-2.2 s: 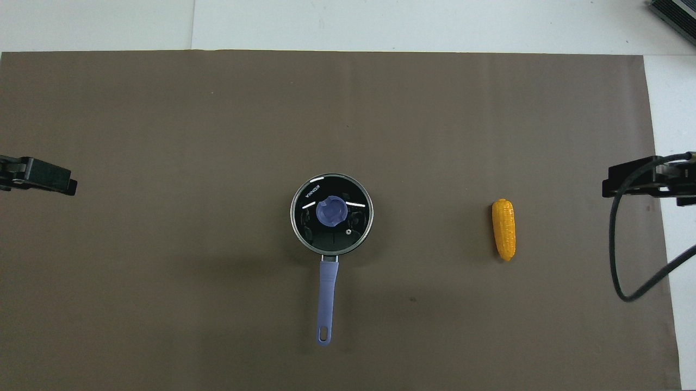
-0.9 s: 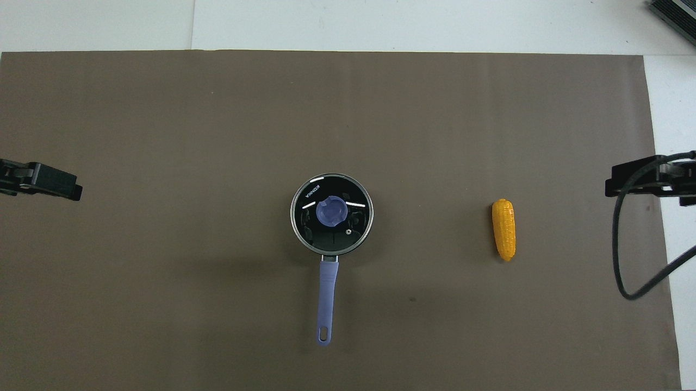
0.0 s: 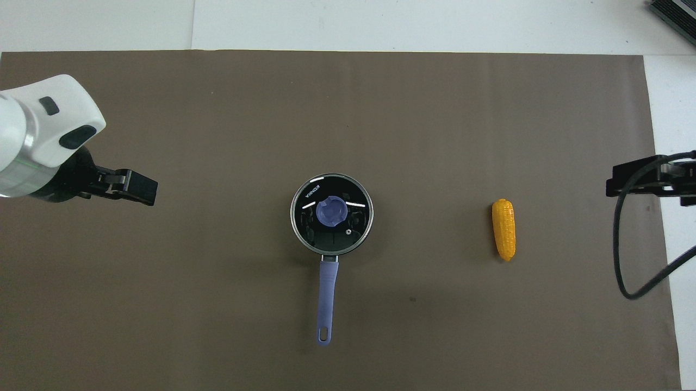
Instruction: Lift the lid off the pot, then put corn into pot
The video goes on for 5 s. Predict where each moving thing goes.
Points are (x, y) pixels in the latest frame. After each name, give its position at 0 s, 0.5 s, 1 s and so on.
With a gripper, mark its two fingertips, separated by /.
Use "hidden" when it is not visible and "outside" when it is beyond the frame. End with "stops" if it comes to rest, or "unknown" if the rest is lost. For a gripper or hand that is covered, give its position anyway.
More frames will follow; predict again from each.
glass lid with blue knob: (332, 214) (332, 214) (332, 214) (332, 214) (332, 214) (332, 214) (332, 214) (331, 214) (328, 213) (322, 208) (297, 196)
robot's left gripper: (149, 197)/(90, 191) (229, 207)/(170, 204) (286, 206)/(231, 207) (337, 205)/(289, 208) (346, 200)/(300, 204) (351, 206)/(307, 210) (348, 207)/(305, 211) (347, 208)/(305, 212) (343, 208)/(314, 211) (337, 204)/(306, 207) (309, 186)/(275, 190)
robot's right gripper: (683, 197)/(613, 188) (683, 197)/(613, 188) (683, 197)/(613, 188) (681, 195)/(612, 186) (678, 196)/(610, 187) (676, 195)/(608, 186) (676, 195)/(608, 186) (676, 195)/(608, 186) (676, 195)/(608, 186) (634, 177)/(575, 169) (582, 183)/(536, 175)

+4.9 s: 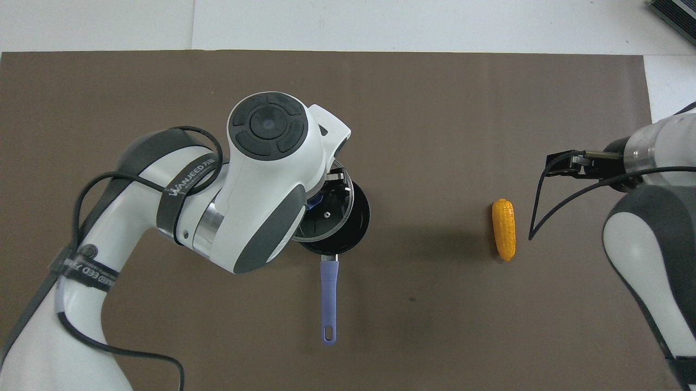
glass lid with blue knob: (312, 201) (256, 185) (192, 170) (124, 183) (98, 207) (100, 211) (118, 210) (124, 212) stops
yellow corn cob: (503, 229) (503, 229) (503, 229) (502, 229) (501, 228) (498, 213) (429, 211) (374, 206) hidden hidden hidden
robot's left gripper: (322, 189)/(290, 194) (274, 174)/(239, 177) (206, 159)/(171, 158) (129, 176)/(93, 172) (95, 205)/(61, 201) (103, 208)/(72, 205) (122, 206)/(94, 204) (132, 207)/(92, 204) (119, 195)/(77, 193) (139, 184)/(94, 184) (137, 183)/(86, 180)
robot's right gripper: (598, 179)/(548, 171) (555, 196)/(514, 189) (536, 212)/(497, 208) (517, 220)/(491, 219) (510, 221)/(495, 220) (510, 202)/(495, 202) (439, 201)/(422, 202) (379, 198)/(362, 199) (338, 206)/(322, 207) (342, 204)/(326, 205) (335, 209)/(320, 210)

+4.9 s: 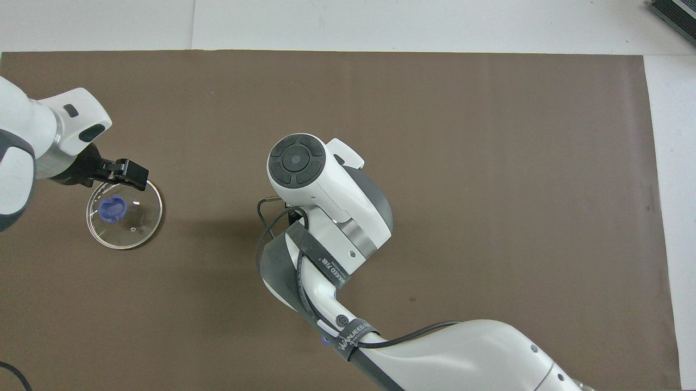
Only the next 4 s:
robot's left gripper: (142, 184)/(93, 182) (106, 182)/(51, 178) (82, 196)/(23, 191) (72, 197)/(11, 191) stops
robot's right gripper: (336, 208)/(320, 210) (337, 211)/(322, 212) (338, 211)/(323, 212) (339, 211)/(321, 213) (342, 203)/(315, 204) (427, 160)/(381, 151) (567, 143)/(512, 130) (651, 171)/(587, 154) (663, 165)/(597, 154)

